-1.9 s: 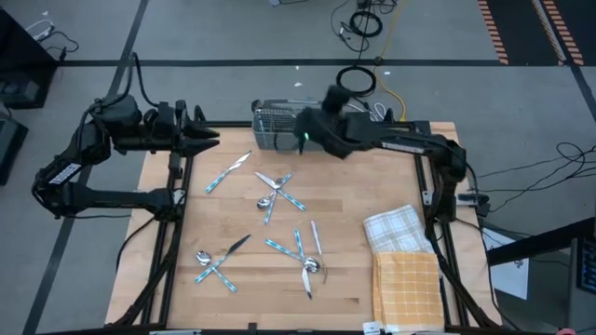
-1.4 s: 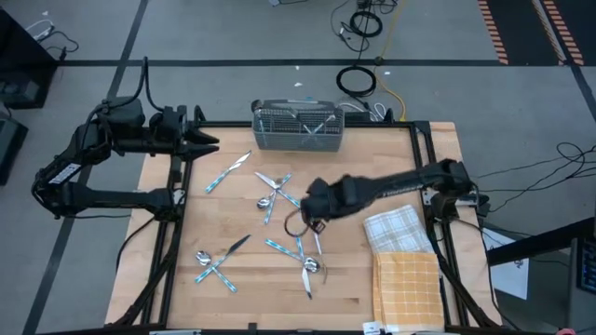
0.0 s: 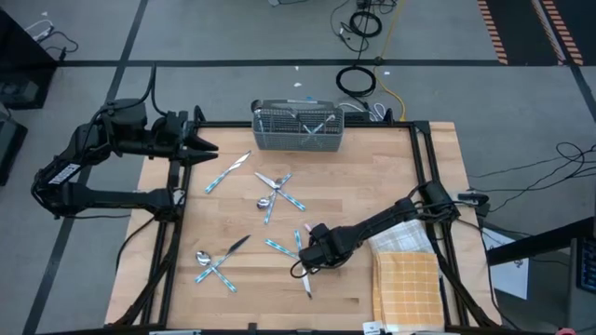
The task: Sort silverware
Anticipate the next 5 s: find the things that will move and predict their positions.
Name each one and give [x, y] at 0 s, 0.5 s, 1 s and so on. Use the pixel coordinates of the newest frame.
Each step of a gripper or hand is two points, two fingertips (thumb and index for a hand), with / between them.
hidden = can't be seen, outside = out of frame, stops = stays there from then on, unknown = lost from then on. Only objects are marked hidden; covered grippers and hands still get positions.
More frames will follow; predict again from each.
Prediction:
silver fork: [317, 253] [319, 198] [331, 109] hidden hidden hidden hidden hidden hidden hidden hidden
robot's right gripper: [328, 256]/[328, 256] [336, 193]/[336, 193] [351, 111]/[351, 111] [341, 92]/[341, 92] [335, 103]/[335, 103] [335, 111]/[332, 108] [337, 108]/[332, 100] [331, 128]/[340, 122] [325, 127]/[335, 126] [329, 116]/[339, 117] [328, 117]/[335, 117]

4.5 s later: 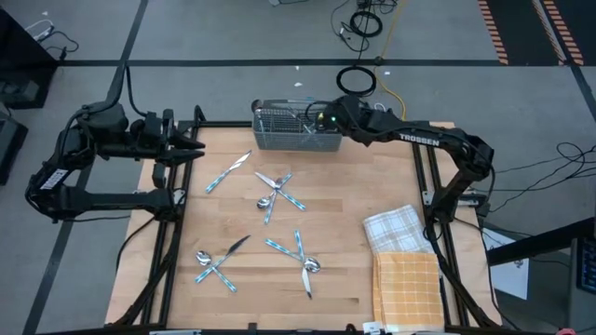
robot's right gripper: [329, 116]/[339, 117] [328, 117]/[335, 117] [331, 117]/[331, 117] [323, 110]/[323, 110] [328, 118]/[338, 115] [327, 117]/[339, 114] [324, 118]/[336, 115] [329, 115]/[341, 113] [341, 113]/[354, 111] [326, 132]/[338, 132] [328, 127]/[339, 128]

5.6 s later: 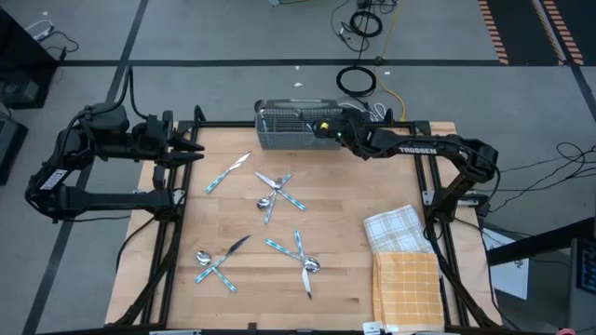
gray cutlery basket: [301, 125] [276, 138] [276, 138] [276, 140] stops
robot's right gripper: [328, 121]/[332, 122] [321, 106]/[321, 106] [318, 107]/[318, 107] [298, 114]/[298, 114] [283, 128]/[286, 121] [283, 111]/[289, 102] [294, 108]/[295, 97] [297, 111]/[297, 100] [295, 111]/[295, 104] [294, 108]/[294, 107] [302, 111]/[302, 111]

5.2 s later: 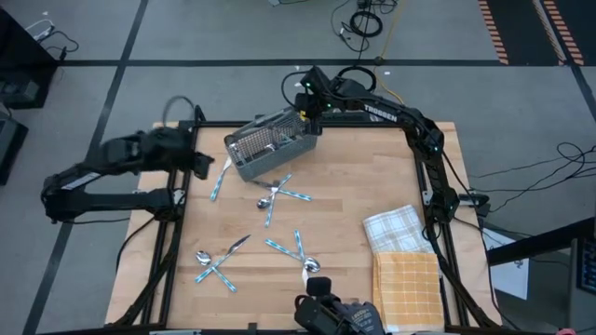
gray cutlery basket: [271, 142] [271, 142] [273, 140] [277, 137] [290, 131] [302, 127] [309, 125] [316, 124] stops
gloved human hand: [332, 321]/[341, 305] [334, 324]/[344, 308] [341, 327]/[352, 312] [350, 330]/[361, 315] [355, 330]/[366, 314] [355, 330]/[366, 315] outside outside outside outside outside
robot's left gripper: [210, 159]/[214, 161] [227, 180]/[231, 181] [227, 171]/[231, 171] [237, 159]/[241, 159] [247, 148]/[251, 147] [256, 130]/[260, 129] [268, 123]/[271, 122] [261, 129]/[264, 129] [227, 168]/[225, 169] [192, 165]/[188, 167] [198, 171]/[195, 173]
robot's right gripper: [303, 112]/[303, 112] [306, 114]/[306, 114] [309, 107]/[309, 107] [316, 108]/[316, 108] [320, 107]/[320, 107] [320, 107]/[320, 107] [323, 98]/[323, 98] [330, 120]/[330, 120] [314, 183]/[312, 174] [284, 189]/[286, 179] [284, 198]/[286, 189]

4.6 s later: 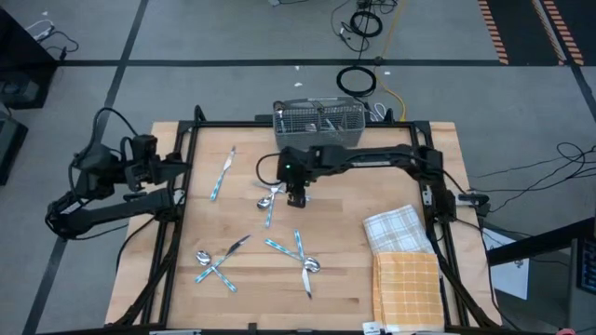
blue-handled knife: [281, 190] [281, 190] [281, 190] [282, 188] [286, 181] [285, 174] [284, 136] [288, 95] [297, 89] [296, 84] [295, 79]
blue-handled fork: [272, 203] [272, 203] [272, 203] [272, 200] [275, 199] [273, 198] [278, 199] [287, 201] stops
robot's left gripper: [193, 167]/[189, 169] [199, 172]/[195, 174] [199, 172]/[196, 174] [199, 174]/[196, 177] [200, 176]/[197, 179] [201, 177]/[198, 180] [201, 176]/[198, 179] [201, 175]/[198, 179] [203, 170]/[201, 173] stops
robot's right gripper: [285, 192]/[286, 182] [283, 198]/[285, 189] [284, 195]/[286, 189] [288, 194]/[288, 194] [288, 184]/[288, 184] [285, 180]/[285, 180] [291, 139]/[291, 139] [286, 104]/[286, 104] [300, 97]/[300, 97] [302, 94]/[302, 94] [292, 85]/[292, 85]

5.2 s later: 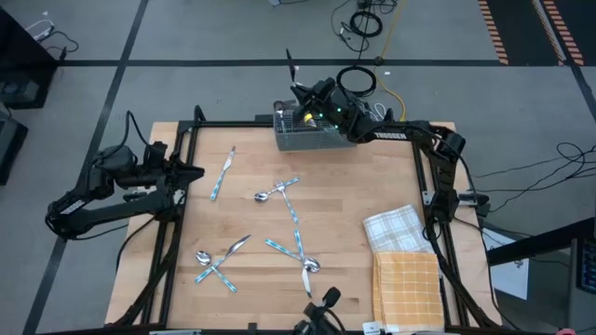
blue-handled knife: [294, 77] [292, 85] [290, 93] [289, 102] [291, 112] [292, 118] stops
blue-handled fork: [287, 201] [287, 201] [287, 201] [287, 201] [287, 201] [287, 201] [287, 201] [288, 201] [291, 199] [294, 189] [295, 148]
robot's right gripper: [293, 86]/[293, 86] [290, 92]/[290, 92] [290, 96]/[291, 95] [288, 98]/[292, 95] [288, 100]/[291, 95] [296, 170]/[298, 165] [287, 199]/[293, 192] [283, 204]/[290, 198] [297, 205]/[299, 203] [296, 200]/[296, 200] [289, 147]/[289, 147]

